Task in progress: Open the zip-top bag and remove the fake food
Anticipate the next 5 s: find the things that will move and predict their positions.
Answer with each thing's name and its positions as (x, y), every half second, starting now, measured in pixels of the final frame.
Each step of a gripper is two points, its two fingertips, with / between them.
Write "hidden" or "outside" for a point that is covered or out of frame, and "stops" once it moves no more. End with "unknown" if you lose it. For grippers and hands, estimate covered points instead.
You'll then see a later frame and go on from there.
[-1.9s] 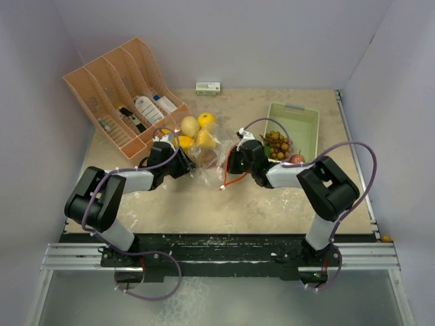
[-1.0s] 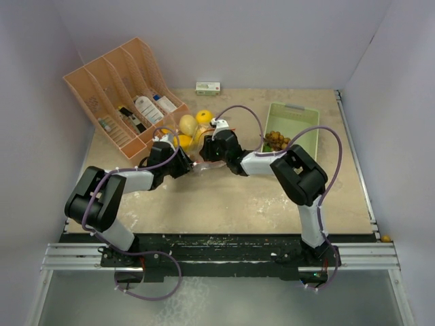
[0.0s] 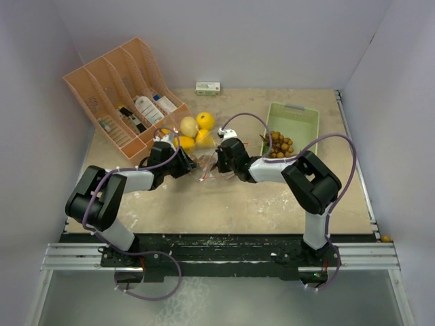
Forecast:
clear zip bag with wide orange seal: (215, 160) (213, 155) (213, 152) (214, 152) (218, 157) (222, 162) (223, 162) (222, 167) (219, 169) (214, 166) (211, 168)
brown fake potato: (210, 162) (211, 160) (207, 158) (211, 157) (227, 159) (248, 159) (288, 154) stops
brown fake kiwi: (193, 160) (192, 156) (192, 156) (192, 156) hidden hidden hidden hidden (190, 166) (191, 168) (189, 171)
robot's left gripper: (191, 170)/(198, 167) (191, 170)/(198, 166) (191, 170)/(197, 166) (190, 169)/(197, 166) (193, 171)/(199, 168) (192, 171)/(199, 167) (192, 170)/(198, 167) (190, 170)/(198, 166) (185, 173)/(193, 168) (189, 180)/(200, 175) (173, 172)/(191, 164)
robot's right gripper: (218, 164)/(218, 164) (205, 159)/(212, 157) (199, 162)/(215, 156) (208, 160)/(221, 157) (225, 168)/(239, 165) (246, 151)/(262, 150) (282, 152)/(300, 157) (282, 145)/(299, 149) (240, 175)/(242, 174) (228, 173)/(229, 173) (227, 177)/(228, 177)

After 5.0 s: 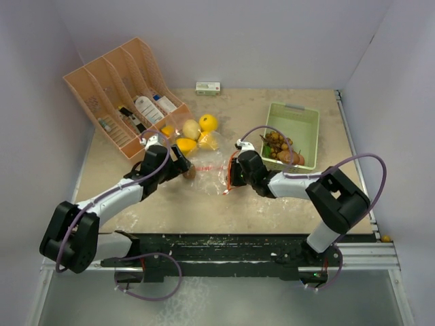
clear zip bag with wide orange seal: (211, 168) (210, 168) (208, 169) (207, 164) (208, 163) (213, 164) (218, 168) (216, 182) (221, 191) (219, 185) (218, 183)
brown fake kiwi: (189, 171) (189, 171) (190, 173) (188, 164) (191, 163) (194, 163) (198, 170) (198, 178) (216, 192) (219, 192) (221, 191)
robot's left gripper: (172, 172)/(190, 164) (177, 171)/(186, 166) (182, 172)/(182, 172) (183, 160)/(183, 160) (190, 160)/(190, 160) (193, 156)/(193, 156) (189, 160)/(189, 160) (184, 161)/(184, 161) (184, 162)/(184, 162) (184, 168)/(184, 168) (185, 167)/(185, 167)
robot's right gripper: (227, 177)/(228, 177) (227, 178)/(228, 178) (227, 178)/(228, 178) (226, 178)/(227, 178) (223, 178)/(227, 178) (219, 178)/(228, 176) (227, 172)/(227, 172) (225, 174)/(233, 169) (223, 177)/(231, 173) (243, 180)/(243, 180) (239, 196)/(240, 196)

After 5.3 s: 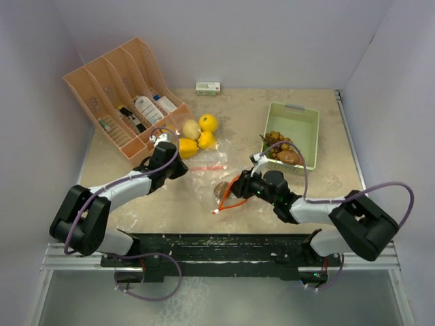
clear zip bag with wide orange seal: (217, 182) (215, 180) (219, 179) (231, 175) (237, 184) (237, 187) (237, 187) (235, 189) (245, 193) (250, 196) (254, 196)
brown fake kiwi: (222, 190) (218, 193) hidden hidden hidden (307, 128) (298, 127) (294, 129) stops
robot's left gripper: (187, 168)/(187, 168) (187, 169)/(187, 169) (187, 170)/(187, 170) (188, 170)/(188, 170) (188, 172)/(188, 172) (190, 173)/(190, 173) (192, 172)/(195, 170) (200, 164)/(214, 160) (227, 166)/(230, 166) (223, 147)/(224, 147) (223, 148)/(234, 149)
robot's right gripper: (226, 185)/(231, 183) (208, 192)/(221, 185) (217, 194)/(229, 188) (253, 163)/(268, 162) (282, 136)/(298, 139) (287, 138)/(306, 142) (254, 168)/(269, 166) (252, 173)/(267, 171) (254, 172)/(269, 170) (257, 171)/(273, 169) (252, 179)/(266, 178)

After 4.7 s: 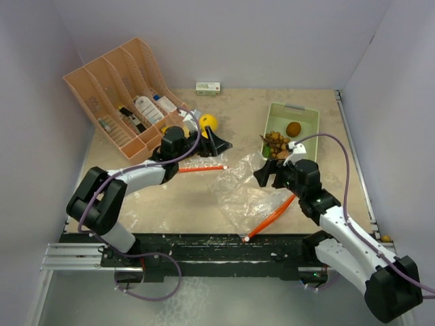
clear zip bag with wide orange seal: (250, 196) (257, 197) (248, 146) (225, 94) (232, 91) (238, 102) (238, 103) stops
yellow fake bell pepper: hidden (187, 147) (187, 147) (187, 147) (187, 147) (187, 147) (189, 148) (193, 150) (193, 150) (193, 149) (196, 145)
robot's left gripper: (221, 145)/(231, 145) (221, 152)/(232, 152) (198, 157)/(211, 154) (188, 167)/(202, 163) (177, 169)/(196, 163) (156, 176)/(172, 164) (168, 164)/(177, 157) (177, 155)/(177, 155) (171, 167)/(182, 157) (189, 164)/(190, 164) (192, 153)/(192, 153)
robot's right gripper: (255, 172)/(274, 170) (259, 176)/(259, 176) (247, 130)/(247, 130) (235, 75)/(235, 75) (237, 81)/(256, 81) (210, 115)/(228, 106) (219, 139)/(236, 131) (220, 154)/(236, 145) (208, 165)/(223, 153) (210, 168)/(225, 156) (207, 174)/(219, 159)

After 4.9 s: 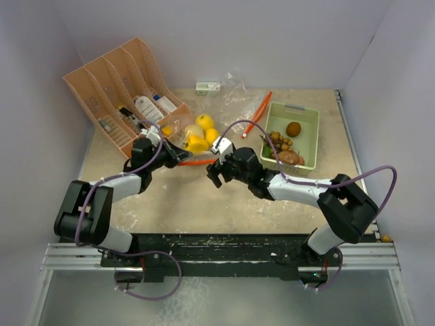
clear zip bag with thin orange seal: (197, 139) (196, 143) (199, 143) (196, 141) (193, 140) (192, 137) (193, 136) (200, 142) (205, 154) (207, 168) (210, 166)
yellow fake bell pepper: (196, 144) (195, 149) (193, 145) (193, 144) (194, 144) (195, 140) (195, 139) (198, 144) (200, 160) (200, 178) (198, 173)
yellow fake pear: (213, 137) (210, 142) (212, 144) (211, 143) (209, 141) (207, 137) (205, 138) hidden hidden (218, 160) (226, 162)
pale beige fake fruit: (194, 132) (192, 137) (190, 137) (189, 138) (189, 137) (189, 135) (190, 134) (205, 147) (210, 165) (210, 183) (210, 180)
round yellow fake fruit: (205, 123) (204, 130) (202, 130) (201, 131) (200, 131) (202, 130) (201, 129) hidden hidden (218, 176) (224, 173)
robot's left gripper: (192, 154)/(192, 154) (192, 158)/(192, 158) (192, 155)/(192, 155) (192, 152)/(192, 152) (192, 152)/(192, 152) (192, 145)/(193, 145) (194, 145)/(194, 145) (180, 140)/(191, 132) (172, 113)/(187, 119) (197, 129)/(209, 146) (202, 137)/(215, 151)
robot's right gripper: (207, 174)/(221, 160) (211, 163)/(220, 155) (195, 175)/(207, 161) (208, 167)/(210, 166) (208, 160)/(217, 154) (209, 161)/(224, 150) (218, 150)/(218, 150) (218, 145)/(218, 145) (218, 152)/(218, 152) (217, 143)/(217, 143) (218, 144)/(218, 144)

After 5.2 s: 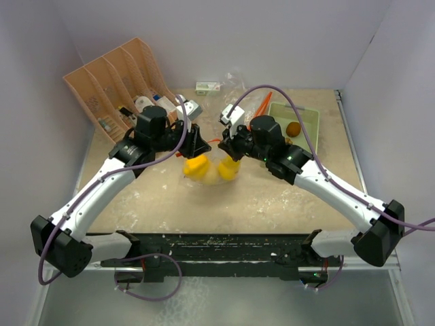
clear zip bag with thin orange seal: (211, 163) (213, 161) (217, 157) (220, 160) (221, 158) (222, 158) (235, 163) stops
yellow fake bell pepper: (196, 166) (199, 169) (200, 167) (203, 170) (204, 168) (209, 167) (226, 179) (217, 166) stops
yellow fake pear: (230, 163) (233, 159) (237, 152) (242, 154) (244, 153) (243, 155) (245, 164) (241, 164) (242, 167) stops
pale beige fake fruit: (211, 175) (212, 176) (214, 174) (218, 177) (220, 174) (226, 171) (245, 178) (233, 175) stops
round yellow fake fruit: (227, 171) (229, 169) (232, 165) (238, 169) (240, 166) (247, 164) (262, 162) (254, 177) (254, 181) stops
robot's left gripper: (208, 145)/(211, 147) (209, 144)/(209, 144) (211, 141)/(211, 141) (213, 141)/(213, 141) (212, 140)/(212, 140) (208, 135)/(213, 140) (210, 131)/(219, 141) (230, 145)/(241, 155) (239, 134)/(247, 151) (250, 139)/(249, 163) (253, 139)/(253, 157)
robot's right gripper: (219, 144)/(219, 144) (225, 145)/(244, 128) (253, 141)/(267, 123) (250, 150)/(253, 131) (251, 132)/(251, 127) (249, 134)/(249, 134) (248, 136)/(248, 136) (251, 141)/(251, 141) (252, 146)/(252, 146) stops

